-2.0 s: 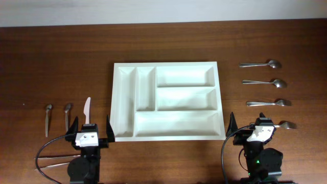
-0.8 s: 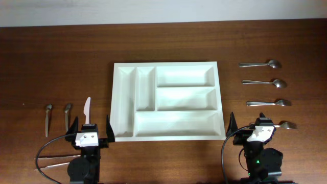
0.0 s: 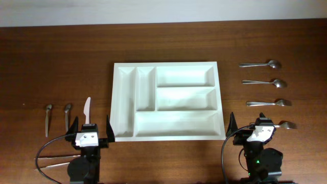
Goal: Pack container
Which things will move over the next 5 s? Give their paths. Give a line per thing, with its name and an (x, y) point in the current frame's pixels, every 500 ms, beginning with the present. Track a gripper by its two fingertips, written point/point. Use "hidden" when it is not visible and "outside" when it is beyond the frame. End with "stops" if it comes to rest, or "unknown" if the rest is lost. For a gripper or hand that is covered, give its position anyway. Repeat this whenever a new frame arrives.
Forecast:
robot's right gripper: (232, 113)/(259, 114) (233, 112)/(260, 113) (239, 105)/(268, 105) (237, 109)/(265, 109) (242, 82)/(272, 84) (283, 98)/(296, 125) (287, 113)/(294, 138) (277, 113)/(282, 135) (277, 114)/(283, 136) (275, 116)/(280, 138) (272, 116)/(277, 139)

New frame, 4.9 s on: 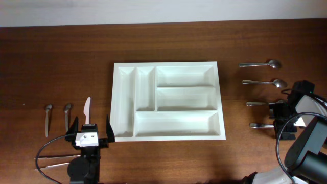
metal fork: (273, 125) (273, 125) (273, 125) (273, 125) (273, 125) (273, 126) (273, 127) (277, 105) (244, 80) (210, 81) (199, 85)
robot's right gripper: (273, 117)/(278, 139) (271, 116)/(276, 138) (269, 117)/(275, 139) (270, 113)/(277, 135) (269, 113)/(276, 135) (269, 119)/(273, 130) (271, 125)/(271, 125) (281, 108)/(281, 109) (235, 73)/(235, 73) (202, 80)/(202, 80) (196, 88)/(196, 89)

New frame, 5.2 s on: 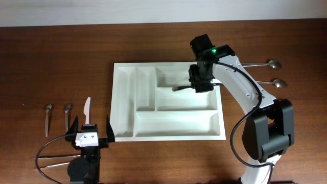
metal fork: (198, 86) (190, 101) (190, 106) stops
metal fork: hidden (269, 103) (269, 103) (269, 103) (269, 103) (269, 103) (269, 103) (269, 103) (272, 104) (247, 92) (203, 92)
robot's right gripper: (194, 86)/(194, 87) (188, 94)/(189, 96) (187, 92)/(190, 103) (217, 56)/(224, 78) (274, 82)/(283, 104) (272, 88)/(282, 109) (266, 97)/(275, 117) (269, 102)/(272, 112) (272, 107)/(272, 107) (242, 86)/(242, 87) (202, 92)/(202, 92)

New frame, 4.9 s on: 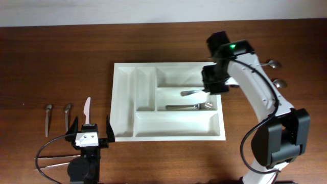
metal fork: (205, 90) (196, 97) (186, 100) stops
robot's right gripper: (205, 90)/(206, 91) (198, 97)/(198, 98) (198, 86)/(203, 102) (245, 68)/(253, 90) (266, 64)/(280, 83) (259, 76)/(270, 93) (258, 77)/(268, 95) (266, 78)/(274, 97) (265, 80)/(273, 99) (266, 82)/(270, 92) (277, 65)/(279, 71)

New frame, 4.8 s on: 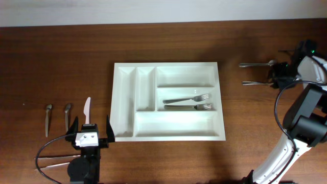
robot's right gripper: (269, 78)/(271, 84) (279, 59)/(282, 70) (277, 68)/(280, 81) (271, 75)/(275, 88) (270, 79)/(275, 91) (265, 80)/(270, 93) (264, 80)/(269, 93) (264, 81)/(269, 93) (266, 85)/(267, 89) (267, 87)/(267, 87) (267, 79)/(267, 79)

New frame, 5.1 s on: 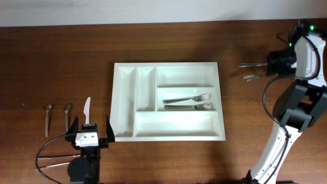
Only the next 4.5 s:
large metal spoon: (267, 74) (228, 55) (185, 73) (185, 78) (184, 82) stops
robot's right gripper: (267, 73)/(267, 73) (226, 54)/(226, 54) (191, 61)/(191, 63) (196, 55)/(199, 65) (241, 23)/(252, 43) (256, 20)/(267, 38) (252, 43)/(263, 62) (264, 49)/(272, 69) (266, 55)/(274, 74) (263, 59)/(271, 78)

